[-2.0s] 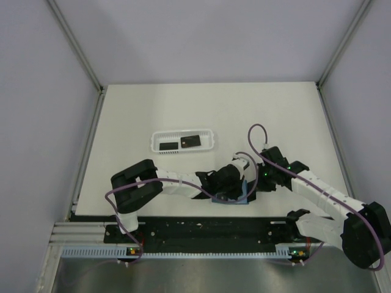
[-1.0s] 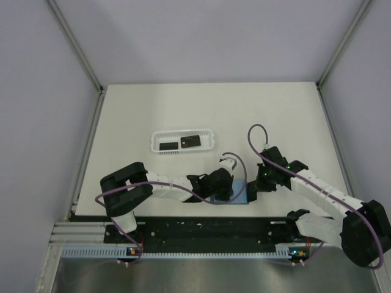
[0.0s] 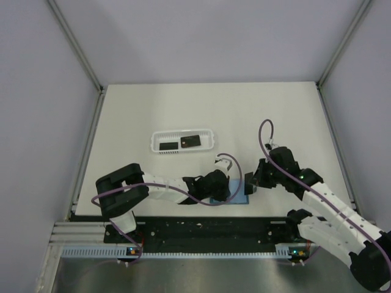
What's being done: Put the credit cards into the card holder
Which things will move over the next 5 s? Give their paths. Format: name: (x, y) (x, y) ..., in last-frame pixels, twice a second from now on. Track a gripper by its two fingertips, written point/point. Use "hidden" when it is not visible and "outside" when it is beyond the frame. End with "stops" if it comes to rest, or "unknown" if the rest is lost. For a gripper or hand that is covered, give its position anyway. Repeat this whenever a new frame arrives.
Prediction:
blue card holder: (230, 192) (230, 192) (230, 192) (230, 192) (227, 192) (224, 193) stops
black credit card: (249, 184) (248, 186) (247, 188) (246, 189) (241, 189) (237, 189) (236, 189) (236, 189) (233, 188) (229, 191) (225, 191)
robot's left gripper: (228, 194)/(228, 194) (228, 194)/(228, 194) (228, 194)/(228, 194) (228, 194)/(228, 194) (227, 194)/(227, 194) (224, 195)/(224, 195) (226, 193)/(226, 193) (229, 189)/(229, 189) (220, 184)/(220, 184) (207, 183)/(207, 183) (202, 189)/(202, 189)
robot's right gripper: (250, 182)/(250, 182) (248, 186)/(248, 186) (248, 187)/(248, 187) (246, 187)/(246, 187) (241, 188)/(241, 188) (238, 187)/(238, 187) (237, 188)/(237, 188) (236, 188)/(236, 188) (233, 186)/(233, 186) (229, 190)/(229, 190) (226, 189)/(226, 189)

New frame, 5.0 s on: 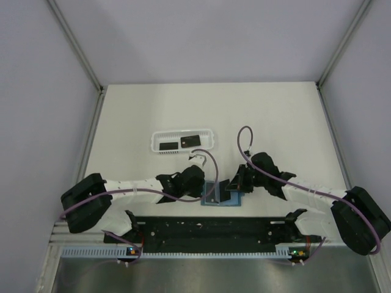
black credit card: (225, 190) (222, 193) (220, 193) (221, 192) (222, 192) (223, 192) (221, 192) (220, 192) stops
robot's left gripper: (202, 189)/(202, 189) (203, 192)/(203, 192) (203, 189)/(203, 189) (210, 193)/(210, 193) (210, 194)/(210, 194) (210, 194)/(210, 194) (209, 194)/(209, 194) (209, 194)/(209, 194) (209, 194)/(209, 194) (200, 192)/(202, 192) (196, 195)/(196, 195)
robot's right gripper: (226, 189)/(226, 189) (222, 191)/(222, 191) (221, 191)/(221, 191) (222, 190)/(222, 190) (224, 189)/(224, 189) (225, 190)/(225, 190) (222, 191)/(222, 191) (221, 191)/(221, 191) (219, 193)/(219, 193) stops

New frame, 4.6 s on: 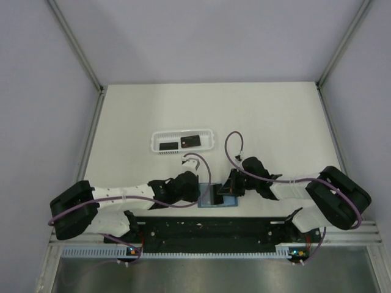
blue card holder: (218, 195) (220, 195) (223, 195) (228, 195) (234, 196) (236, 197) (232, 197) stops
black credit card: (217, 194) (218, 194) (220, 194) (223, 194) (229, 196) (230, 197) (225, 197) stops
robot's left gripper: (198, 193)/(199, 193) (197, 195)/(197, 195) (198, 194)/(198, 194) (202, 195)/(202, 195) (206, 196)/(206, 196) stops
robot's right gripper: (218, 193)/(218, 193) (218, 193)/(218, 193) (216, 193)/(217, 193) (220, 192)/(225, 193) (227, 194)/(233, 195) (227, 196)/(234, 196) (223, 195)/(230, 195) (222, 190)/(231, 189) (234, 192)/(234, 192) stops

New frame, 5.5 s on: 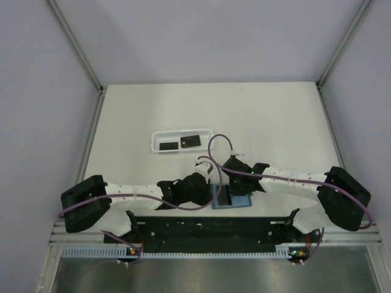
robot's left gripper: (212, 197)/(212, 197) (211, 199)/(211, 199) (211, 199)/(211, 199) (210, 198)/(210, 198) (192, 177)/(199, 178) (170, 157)/(180, 156) (175, 140)/(175, 140) (182, 136)/(182, 136) (180, 140)/(180, 140) (183, 141)/(183, 141) (183, 140)/(183, 140)
robot's right gripper: (232, 194)/(232, 194) (231, 194)/(231, 194) (229, 194)/(229, 194) (232, 193)/(232, 193) (234, 182)/(239, 182) (217, 153)/(223, 152) (197, 138)/(202, 136) (197, 136)/(202, 136) (196, 141)/(203, 140) stops

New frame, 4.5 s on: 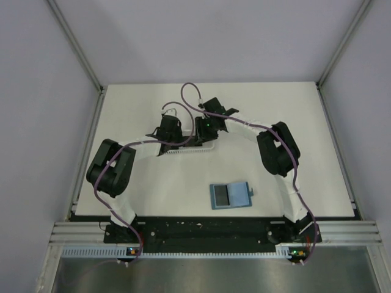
black credit card: (192, 142) (192, 141) (192, 141) (192, 140) (191, 140) (190, 139) (189, 139) (188, 139) (187, 139) (184, 139) (183, 139)
robot's left gripper: (183, 141)/(183, 141) (183, 140)/(183, 140) (183, 140)/(183, 140) (183, 139)/(183, 139) (182, 139)/(182, 139) (181, 137)/(181, 137) (183, 136)/(183, 136) (186, 137)/(186, 137) (185, 140)/(185, 140) (173, 135)/(173, 135) (168, 138)/(168, 138)
robot's right gripper: (195, 142)/(202, 142) (196, 143)/(202, 142) (196, 143)/(201, 142) (194, 140)/(199, 139) (193, 139)/(197, 139) (192, 138)/(194, 139) (189, 139)/(192, 140) (189, 138)/(192, 139) stops

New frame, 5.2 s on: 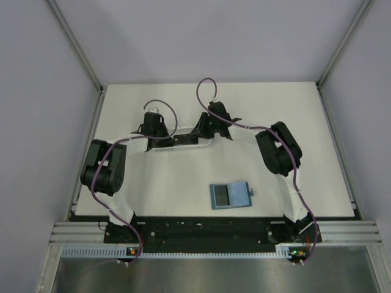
black credit card: (184, 140) (187, 139) (188, 138) (192, 136) (194, 131) (193, 126) stops
black credit card: (189, 139) (191, 139) (192, 138) (193, 138) (193, 138) (193, 138) (193, 138) (199, 139) stops
robot's left gripper: (171, 139)/(171, 139) (176, 139)/(176, 139) (176, 139)/(176, 139) (174, 136)/(177, 135) (177, 133)/(181, 131) (184, 132)/(187, 130) (184, 131)/(186, 130) (180, 130)/(183, 129) (181, 129)/(184, 127) stops
robot's right gripper: (191, 134)/(195, 136) (192, 135)/(195, 137) (193, 135)/(193, 135) (198, 132)/(198, 132) (204, 129)/(204, 129) (201, 123)/(201, 123) stops

